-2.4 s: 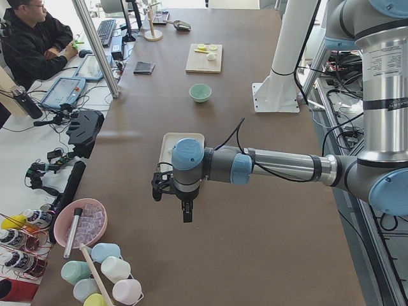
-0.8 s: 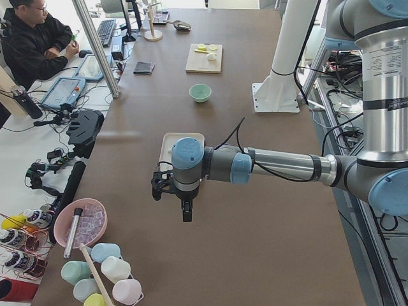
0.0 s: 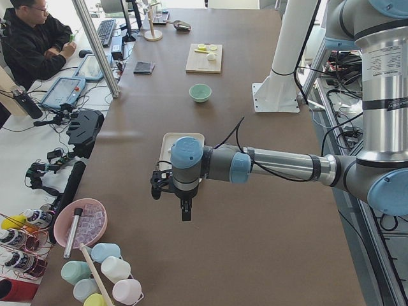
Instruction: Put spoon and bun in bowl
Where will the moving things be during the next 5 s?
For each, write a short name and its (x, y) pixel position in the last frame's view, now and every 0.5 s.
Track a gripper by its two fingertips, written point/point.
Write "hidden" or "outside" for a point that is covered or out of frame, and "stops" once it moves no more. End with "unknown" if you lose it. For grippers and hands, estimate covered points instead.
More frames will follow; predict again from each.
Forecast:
white spoon: (182, 150) (182, 150) hidden hidden hidden (182, 150) (182, 150) (182, 150) (182, 150) (182, 148) (181, 133)
robot's left gripper: (186, 217)/(186, 194) (186, 216)/(186, 193) (181, 208)/(183, 186) (170, 190)/(175, 170) (163, 170)/(171, 153) (162, 153)/(168, 137) (169, 148)/(172, 134) (172, 151)/(175, 138) (173, 155)/(177, 142) (175, 154)/(177, 147) (175, 146)/(176, 144)
robot's right gripper: (206, 8)/(206, 4) (206, 8)/(206, 4) (206, 8)/(206, 4) (206, 8)/(206, 3) (205, 8)/(205, 3) (202, 8)/(201, 3) (200, 12)/(198, 7) (196, 17)/(196, 13) (195, 21)/(195, 17) (195, 22)/(194, 18) (194, 24)/(193, 20)

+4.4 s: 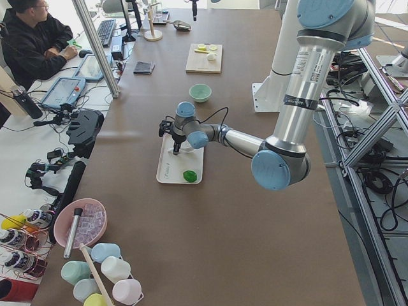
white spoon: (182, 150) (181, 135) (180, 121) (180, 106) (180, 92) (181, 88) (182, 85) (184, 84) (188, 84) (191, 84) (196, 86)
robot's left gripper: (175, 155)/(177, 146) (175, 148)/(176, 146) (173, 127)/(173, 125) (170, 106)/(170, 103) (172, 95)/(172, 92) (175, 88)/(175, 86) (176, 88)/(176, 86) (176, 87)/(176, 85) (177, 84)/(177, 82) (185, 87)/(185, 84) (190, 89)/(190, 87)
robot's right gripper: (195, 22)/(194, 18) (194, 23)/(193, 19) (193, 34)/(192, 28) (199, 47)/(197, 42) (205, 56)/(204, 50) (208, 57)/(207, 51) (210, 59)/(209, 54) (211, 59)/(210, 56) (207, 57)/(207, 56) (204, 57)/(204, 56) (203, 56)/(203, 55)

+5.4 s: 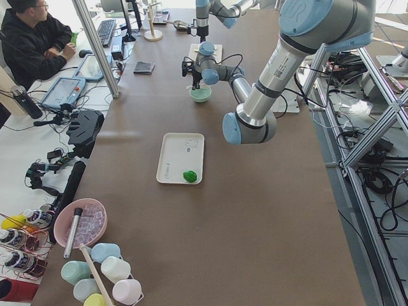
white bun: hidden hidden hidden (197, 66) (197, 70) (197, 74) (198, 77) (201, 85) (204, 92) stops
robot's left gripper: (193, 89)/(193, 87) (191, 89)/(191, 81) (174, 95)/(177, 83) (156, 113)/(161, 103) (145, 127)/(151, 116) (142, 129)/(148, 118) (141, 128)/(148, 117) (141, 127)/(148, 115) (141, 133)/(149, 121) (137, 152)/(146, 140) (141, 177)/(147, 160)
robot's right gripper: (203, 56)/(203, 55) (202, 56)/(202, 55) (201, 61)/(201, 60) (197, 68)/(197, 67) (191, 81)/(191, 80) (195, 86)/(194, 83) (197, 82)/(196, 75) (194, 59)/(193, 52) (187, 34)/(186, 26) (183, 18)/(184, 11) (189, 6)/(188, 0)

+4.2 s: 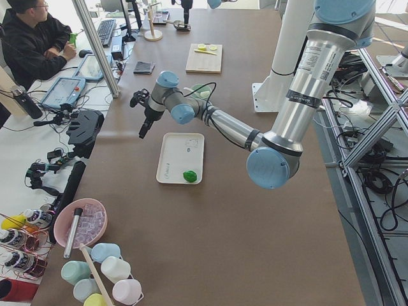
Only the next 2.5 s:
robot's left gripper: (141, 138)/(149, 127) (136, 157)/(144, 144) (148, 188)/(152, 170) (163, 208)/(165, 186) stops
robot's right gripper: (185, 28)/(185, 21) (184, 13)/(184, 6) (193, 6)/(191, 1) (198, 7)/(197, 2) stops

